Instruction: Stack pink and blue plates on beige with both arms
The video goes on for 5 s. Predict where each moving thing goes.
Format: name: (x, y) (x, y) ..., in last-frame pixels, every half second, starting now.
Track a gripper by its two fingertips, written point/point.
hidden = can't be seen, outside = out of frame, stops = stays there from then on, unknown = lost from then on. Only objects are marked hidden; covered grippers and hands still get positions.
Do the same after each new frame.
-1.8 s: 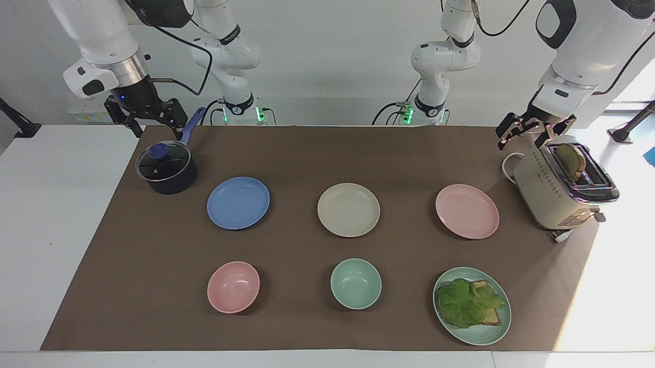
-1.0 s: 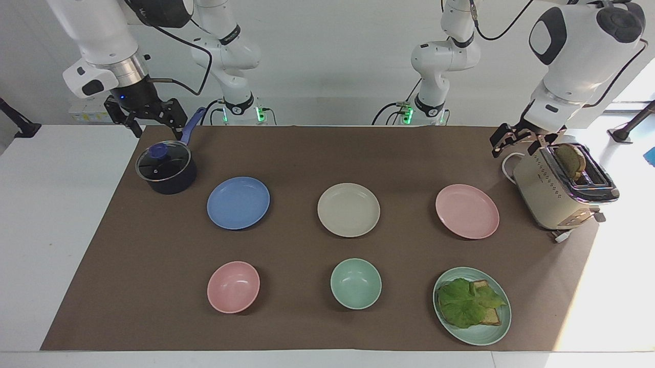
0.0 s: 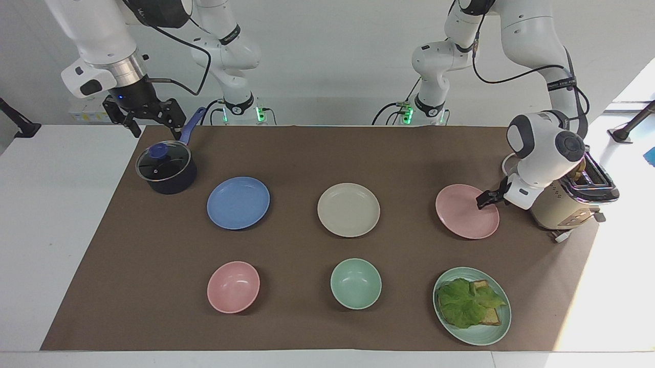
pink plate: (468, 212) (468, 212) (464, 212) (458, 203) (422, 200) (365, 205) (350, 209) stops
robot's left gripper: (483, 207)/(507, 202) (476, 206)/(496, 203) (487, 203)/(491, 202) (480, 188)/(482, 188) (402, 190)/(403, 190) (374, 198)/(384, 196) (410, 209)/(437, 205) (481, 184)/(514, 182) (504, 166)/(539, 165) stops
robot's right gripper: (139, 134)/(177, 137) (139, 134)/(177, 137) (139, 134)/(177, 137) (139, 134)/(177, 137) (139, 134)/(177, 137) (139, 134)/(177, 137) (139, 134)/(176, 137) (134, 142)/(172, 145) (158, 181)/(191, 183) (179, 198)/(209, 200) (195, 205)/(221, 205)

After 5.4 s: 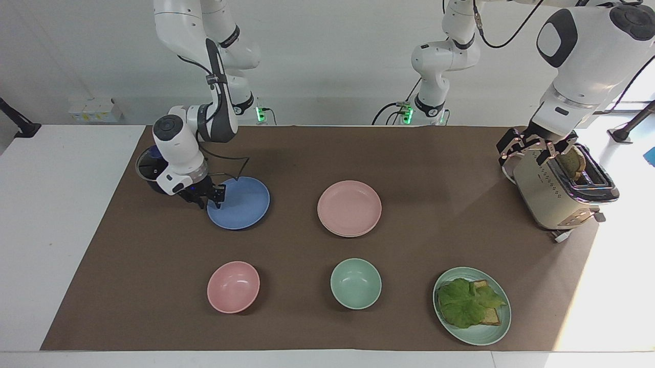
blue plate: (238, 202) (241, 202) (254, 203) (284, 201) (338, 201) (348, 205) stops
robot's right gripper: (202, 207)/(218, 207) (211, 208)/(213, 208) (229, 203)/(231, 202) (277, 198)/(279, 198) (307, 199)/(309, 199) (314, 201)/(322, 201) (297, 199)/(324, 199) (221, 181)/(251, 185) (140, 159)/(174, 166) (144, 129)/(180, 137) (149, 130)/(185, 136)

